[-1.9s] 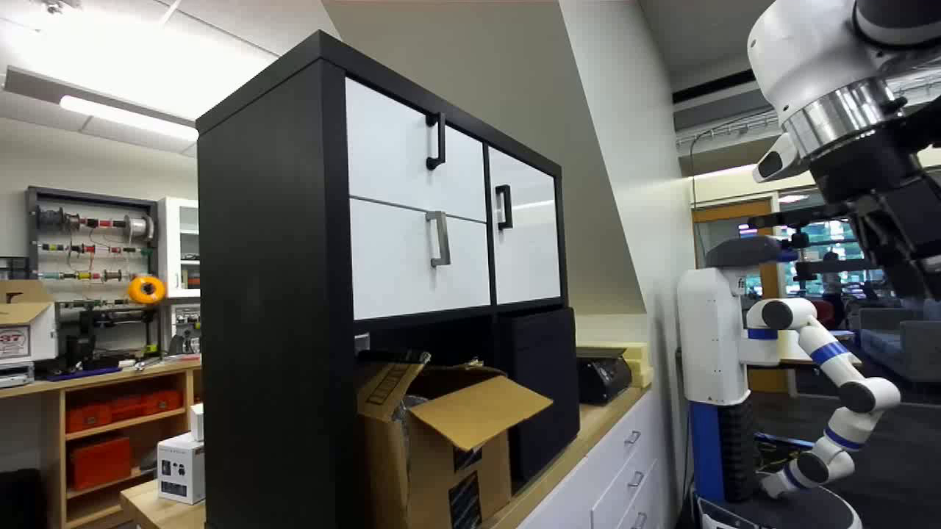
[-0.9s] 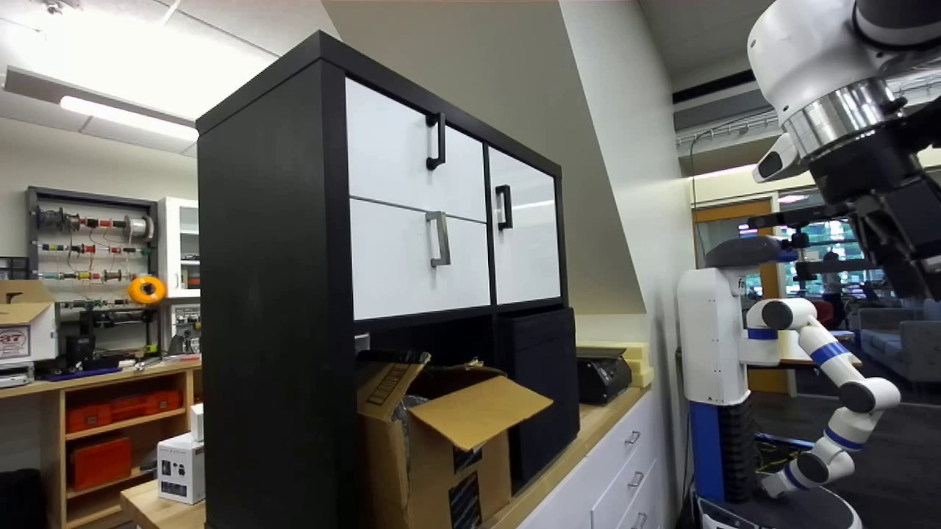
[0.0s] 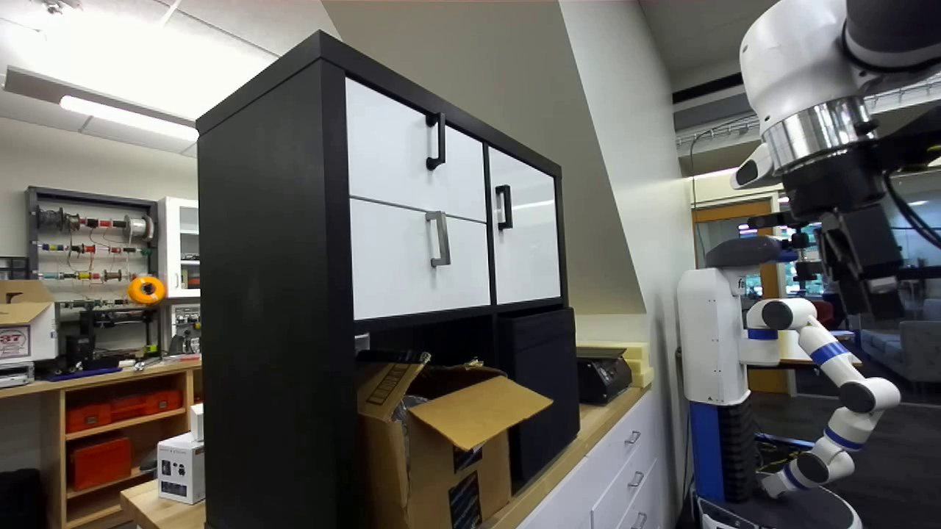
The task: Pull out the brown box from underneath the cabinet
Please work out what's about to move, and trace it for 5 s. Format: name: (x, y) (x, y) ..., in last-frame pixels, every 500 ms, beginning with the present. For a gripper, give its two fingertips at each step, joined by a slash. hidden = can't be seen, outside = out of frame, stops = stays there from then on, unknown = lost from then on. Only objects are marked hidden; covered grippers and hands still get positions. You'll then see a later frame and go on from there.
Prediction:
gripper: (859, 312)/(887, 318) (792, 342)/(818, 355) (723, 370)/(750, 388) (661, 381)/(685, 401) (635, 390)/(659, 411) (635, 389)/(659, 411) (630, 389)/(654, 411) (595, 398)/(617, 425) (541, 397)/(557, 428) (494, 384)/(508, 417) (459, 377)/(473, 412)

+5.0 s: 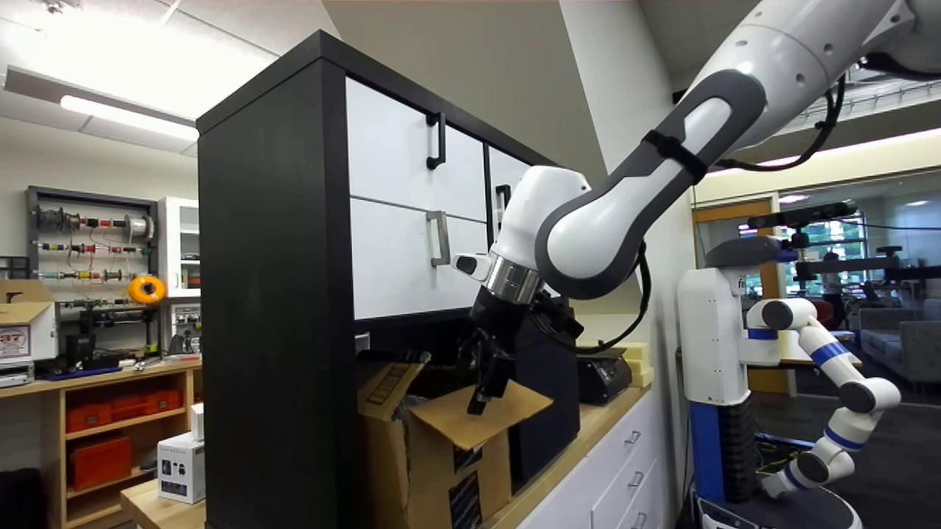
brown cardboard box: (434, 448) (434, 448) (434, 448) (432, 448) (433, 448) (436, 448) (447, 450) (460, 451) (474, 452) (486, 454) (488, 454)
gripper: (459, 377)/(473, 412) (449, 390)/(465, 425) (446, 405)/(459, 430) (447, 412)/(453, 422) (452, 415)/(456, 422) (461, 416)/(465, 422) (489, 419)/(495, 426) (525, 422)/(531, 429) (560, 429)/(567, 436) (562, 407)/(584, 428) (554, 373)/(595, 408)

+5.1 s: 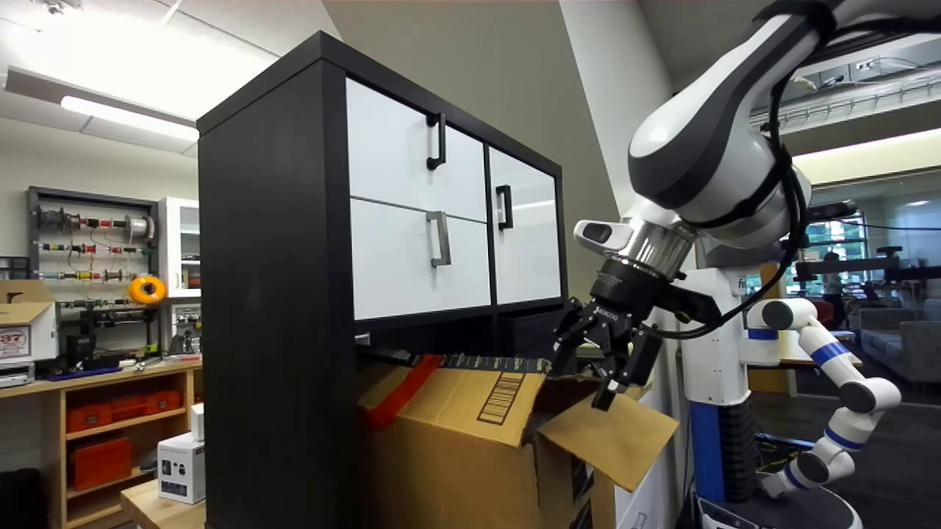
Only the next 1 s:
gripper: (556, 374)/(598, 408) (574, 371)/(612, 398) (578, 350)/(602, 369)

